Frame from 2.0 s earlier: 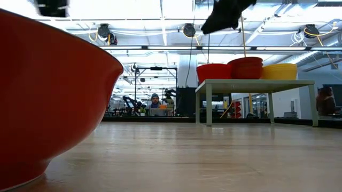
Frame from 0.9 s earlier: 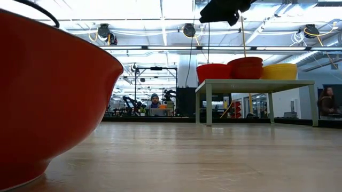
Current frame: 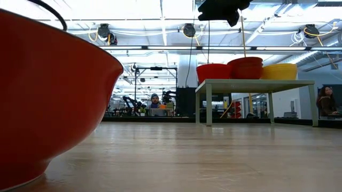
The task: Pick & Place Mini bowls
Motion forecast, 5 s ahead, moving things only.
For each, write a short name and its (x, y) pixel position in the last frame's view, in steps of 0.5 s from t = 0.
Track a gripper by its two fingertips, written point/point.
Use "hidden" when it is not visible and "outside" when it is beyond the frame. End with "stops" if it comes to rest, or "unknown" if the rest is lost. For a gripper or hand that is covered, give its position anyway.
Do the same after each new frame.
small red plastic bowl: hidden hidden hidden (126, 94) (142, 102) (159, 110) (164, 114) (163, 116) (161, 117) stops
robot's left gripper: outside (2, 119)/(1, 119) (86, 97)/(86, 96) (123, 94)/(123, 94) (151, 97)/(152, 97) (156, 100)/(157, 99) (155, 100)/(158, 98) (128, 68)/(130, 64) (102, 38)/(102, 31) (97, 33)/(96, 25) (82, 35)/(81, 27)
robot's right gripper: (200, 11)/(200, 18) (203, 4)/(202, 12) (202, 20)/(200, 28) (189, 37)/(189, 43) (189, 27)/(189, 35) (194, 20)/(192, 29) (194, 20)/(193, 29) (191, 32)/(190, 39) (185, 79)/(182, 80) (165, 84)/(163, 82) (165, 91)/(164, 90)

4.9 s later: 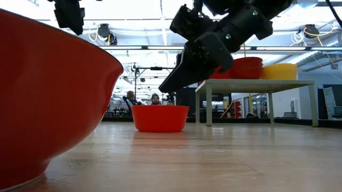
small red plastic bowl: (160, 118) (160, 118) (160, 118) (160, 118) (162, 115) (168, 107) (174, 102) (192, 80) (209, 58) (215, 60) (213, 68)
robot's right gripper: (165, 90)/(164, 90) (160, 85)/(160, 84) (173, 100)/(171, 98) (182, 109)/(179, 106) (183, 119)/(182, 117) (176, 127)/(176, 124) (172, 102)/(172, 102) (192, 23)/(192, 23) (206, 45)/(206, 45) (210, 55)/(210, 55) (209, 57)/(211, 56)

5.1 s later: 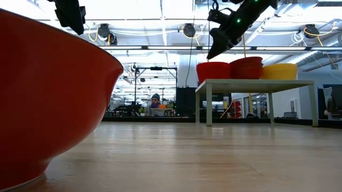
red ceramic footed bowl: (47, 96) (47, 96) (47, 96) (47, 96) (47, 96) (49, 97) (51, 98) (49, 72) (146, 76) (202, 111) (214, 114)
robot's left gripper: (84, 36)/(82, 28) (85, 36)/(83, 28) (98, 38)/(99, 31) (75, 45)/(69, 25) (65, 84)/(46, 42) (35, 128)/outside (37, 109)/(15, 84) (62, 91)/(60, 89) (148, 88)/(148, 86) (193, 97)/(194, 96) (205, 104)/(206, 102)
robot's right gripper: (209, 57)/(211, 56) (200, 28)/(201, 30) outside outside outside outside outside outside outside stops

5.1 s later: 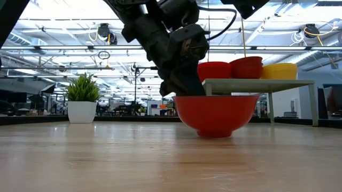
red ceramic footed bowl: (216, 115) (216, 114) (216, 114) (216, 114) (216, 114) (216, 114) (216, 114) (216, 114) (218, 112) (227, 99) (235, 75)
robot's left gripper: (205, 104)/(206, 102) (204, 104)/(207, 101) (164, 60)/(167, 49) (89, 4)/outside (56, 18)/(55, 6) (56, 7)/outside (92, 28)/(84, 14) (103, 32)/(95, 18) stops
robot's right gripper: outside outside (245, 4)/(235, 18) (258, 39)/(248, 46) (273, 92)/(258, 92) (267, 86)/(253, 86) (265, 84)/(250, 84) (254, 107)/(241, 103) (242, 117)/(236, 115) (226, 71)/(225, 71) (221, 3)/(221, 3)

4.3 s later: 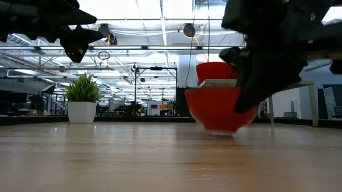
red ceramic footed bowl: (223, 109) (231, 85) (239, 60) (246, 43) (247, 55) (246, 59) stops
robot's left gripper: (104, 32)/(96, 17) (104, 32)/(96, 18) (104, 32)/(96, 18) (104, 33)/(96, 18) (104, 33)/(96, 18) (104, 32)/(96, 18) (104, 32)/(96, 18) (104, 32)/(96, 17) (104, 32)/(96, 18) (102, 27)/(94, 12) outside
robot's right gripper: (238, 110)/(237, 110) (217, 10)/(217, 10) (223, 15)/(224, 15) (238, 40)/(238, 39) (237, 52)/(237, 52) (235, 57)/(235, 56) (235, 57)/(236, 56) (232, 52)/(236, 50) outside outside outside/(252, 7)

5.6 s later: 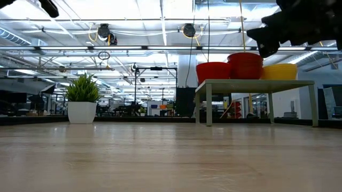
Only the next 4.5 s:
robot's right gripper: (261, 18)/(249, 29) (260, 30)/(249, 38) (255, 65)/(248, 68) (253, 61)/(247, 66) (259, 55)/(252, 61) (266, 21)/(258, 29) (261, 25)/(256, 32) (256, 42)/(255, 46) stops

